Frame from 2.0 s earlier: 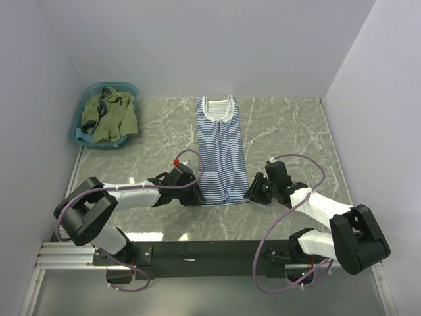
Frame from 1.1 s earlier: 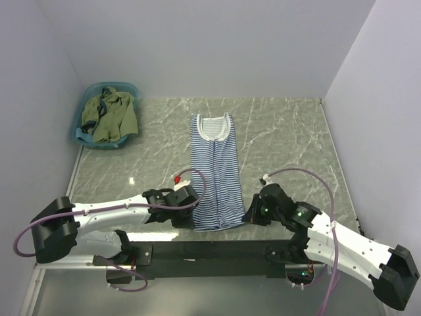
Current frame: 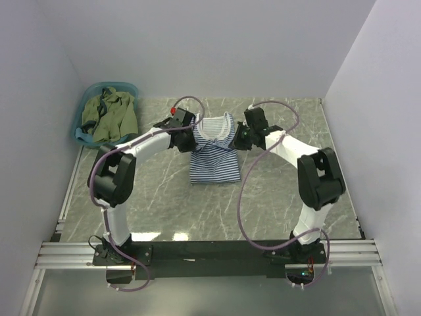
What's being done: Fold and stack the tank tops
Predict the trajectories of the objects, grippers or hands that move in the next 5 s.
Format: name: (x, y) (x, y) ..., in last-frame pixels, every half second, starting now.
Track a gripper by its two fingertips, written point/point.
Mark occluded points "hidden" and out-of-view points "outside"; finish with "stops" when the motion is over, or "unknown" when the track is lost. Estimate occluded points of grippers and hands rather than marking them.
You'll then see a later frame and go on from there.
blue and white striped tank top: (214, 149) (211, 143) (211, 143) (211, 143) (211, 143) (211, 144) (208, 150) (205, 162) (205, 174) (205, 160) (213, 149)
robot's left gripper: (195, 149)/(195, 149) (190, 133)/(192, 133) (189, 134)/(200, 129) (175, 164)/(187, 158) (182, 176)/(193, 169) (184, 173)/(193, 167) (190, 170)/(190, 170) (184, 192)/(184, 192) (181, 186)/(181, 186) (184, 143)/(184, 143) (185, 127)/(193, 120)
robot's right gripper: (230, 146)/(230, 146) (231, 140)/(232, 140) (235, 138)/(243, 142) (232, 168)/(241, 171) (230, 173)/(238, 176) (229, 170)/(237, 174) (232, 174)/(232, 174) (227, 190)/(227, 190) (226, 189)/(226, 189) (228, 145)/(228, 145) (238, 136)/(238, 136)

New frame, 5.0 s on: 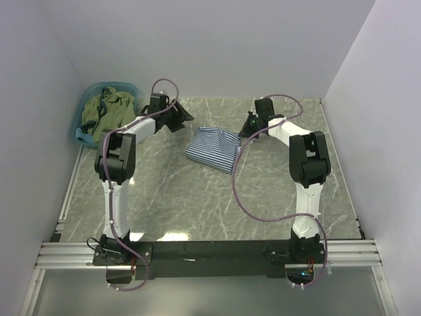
blue and white striped tank top: (214, 149) (217, 151) (216, 166) (217, 167) (217, 168) (218, 168) (216, 165) (213, 166) (218, 185) (221, 189) (221, 188)
robot's left gripper: (185, 126)/(193, 119) (186, 140)/(192, 135) (178, 140)/(184, 134) (201, 150)/(204, 149) (209, 166)/(213, 164) (212, 159)/(217, 157) (202, 148)/(205, 146) (197, 150)/(201, 147) (198, 181)/(202, 178) stops
robot's right gripper: (239, 135)/(239, 135) (246, 145)/(246, 145) (236, 183)/(240, 186) (231, 139)/(236, 141) (241, 155)/(244, 157) (237, 150)/(239, 151) (229, 151)/(231, 152) (237, 144)/(242, 147) (233, 187)/(244, 192) (239, 200)/(250, 208) (243, 199)/(243, 199)

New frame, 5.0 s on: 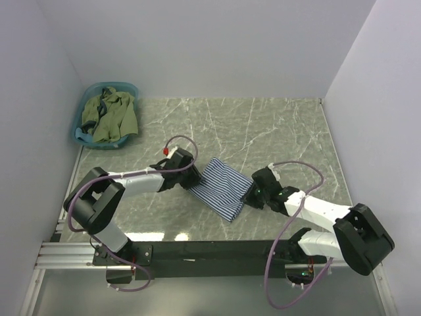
blue and white striped tank top: (221, 189) (229, 181) (249, 173) (260, 174) (275, 174) (290, 170) (300, 168) stops
robot's left gripper: (198, 182)/(203, 178) (194, 161)/(201, 157) (206, 174)/(214, 170) (232, 177)/(238, 175) (253, 186)/(258, 185) (272, 182)/(277, 182) (282, 180)/(288, 179) (262, 181)/(271, 179) (185, 127)/(195, 121) (119, 120)/(129, 111) (114, 127)/(121, 122)
robot's right gripper: (242, 199)/(242, 200) (252, 184)/(252, 184) (271, 179)/(271, 179) (281, 176)/(291, 182) (291, 149)/(303, 157) (293, 148)/(304, 157) (293, 149)/(304, 158) (291, 149)/(303, 158) (259, 149)/(272, 155) (244, 149)/(257, 154) (241, 149)/(254, 154)

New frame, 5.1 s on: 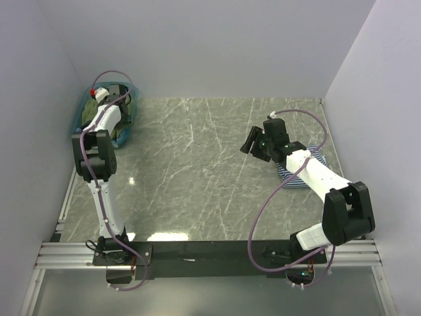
olive green printed tank top: (107, 115) (108, 103) (112, 114) (111, 116) (110, 115) (110, 115) (117, 96) (157, 83) (201, 148) stops
robot's left gripper: (115, 126)/(117, 124) (102, 89)/(104, 88) (101, 88)/(104, 85) (108, 114)/(116, 108) (106, 109)/(113, 103) (112, 113)/(112, 113) (103, 71)/(103, 71) (156, 34)/(156, 34) (194, 162)/(202, 159) (193, 161)/(202, 158) (192, 165)/(203, 163)
robot's right gripper: (241, 149)/(253, 154) (236, 143)/(248, 147) (234, 144)/(246, 148) (234, 146)/(245, 150) (234, 148)/(245, 152) (234, 148)/(245, 152) (234, 146)/(245, 150) (244, 135)/(255, 139) (247, 160)/(258, 164) (225, 170)/(236, 173) (209, 163)/(217, 166)

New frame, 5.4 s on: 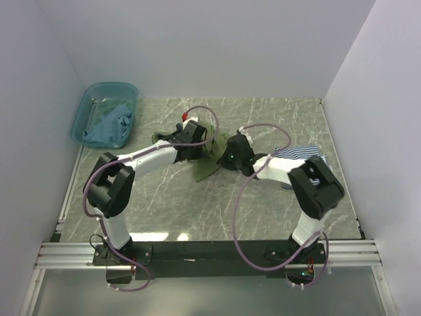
olive green printed tank top: (199, 148) (207, 135) (219, 125) (206, 102) (207, 119) (208, 149) (208, 154) stops
robot's left gripper: (199, 154)/(199, 154) (178, 113)/(178, 113) (139, 85)/(139, 85) (169, 27)/(169, 27) (146, 75)/(146, 75) (155, 187)/(162, 179) (153, 183)/(157, 180) (156, 198)/(161, 194) (158, 199)/(159, 199) (144, 189)/(144, 189) (144, 187)/(144, 187)
robot's right gripper: (219, 161)/(219, 161) (256, 118)/(256, 118) (283, 81)/(283, 81) (245, 35)/(245, 35) (259, 96)/(259, 96) (255, 185)/(268, 189) (258, 180)/(269, 185) (261, 183)/(273, 189) (262, 188)/(273, 195) (268, 195)/(268, 195) (276, 187)/(276, 187)

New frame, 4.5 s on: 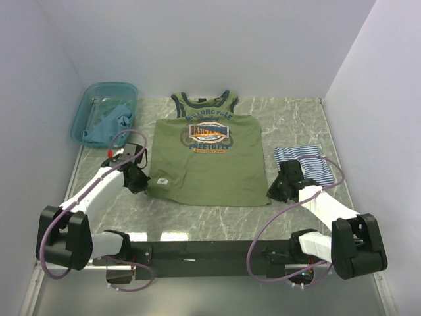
olive green printed tank top: (208, 155) (209, 152) (210, 157) (212, 167) stops
robot's left gripper: (144, 188)/(144, 188) (144, 187)/(144, 187) (143, 193)/(143, 193) (145, 203)/(154, 195) (141, 145)/(151, 138) (119, 106)/(129, 98) (122, 112)/(133, 103) (126, 116)/(136, 108) (131, 120)/(140, 111) (141, 133)/(149, 126) (148, 141)/(156, 136)
robot's right gripper: (268, 195)/(268, 195) (276, 187)/(276, 187) (281, 192)/(281, 192) (281, 193)/(290, 201) (229, 199)/(237, 200) (146, 219)/(153, 217) (144, 222)/(151, 220) (146, 226)/(152, 224) (156, 223)/(156, 223) (150, 217)/(150, 217) (160, 221)/(160, 221)

